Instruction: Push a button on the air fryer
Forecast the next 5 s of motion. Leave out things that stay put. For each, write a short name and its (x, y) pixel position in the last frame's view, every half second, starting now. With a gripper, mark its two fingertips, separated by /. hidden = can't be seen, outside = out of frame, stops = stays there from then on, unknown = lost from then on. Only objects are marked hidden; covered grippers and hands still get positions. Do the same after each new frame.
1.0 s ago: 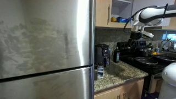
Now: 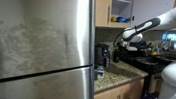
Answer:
gripper: (122, 61)/(118, 61) (119, 62)/(115, 63) (114, 61)/(110, 63) (111, 57)/(108, 60) (110, 56)/(107, 59) (108, 54)/(104, 56) (107, 56)/(103, 58) (108, 58)/(103, 60) (108, 55)/(104, 57) (105, 56)/(101, 58) (107, 55)/(102, 57)

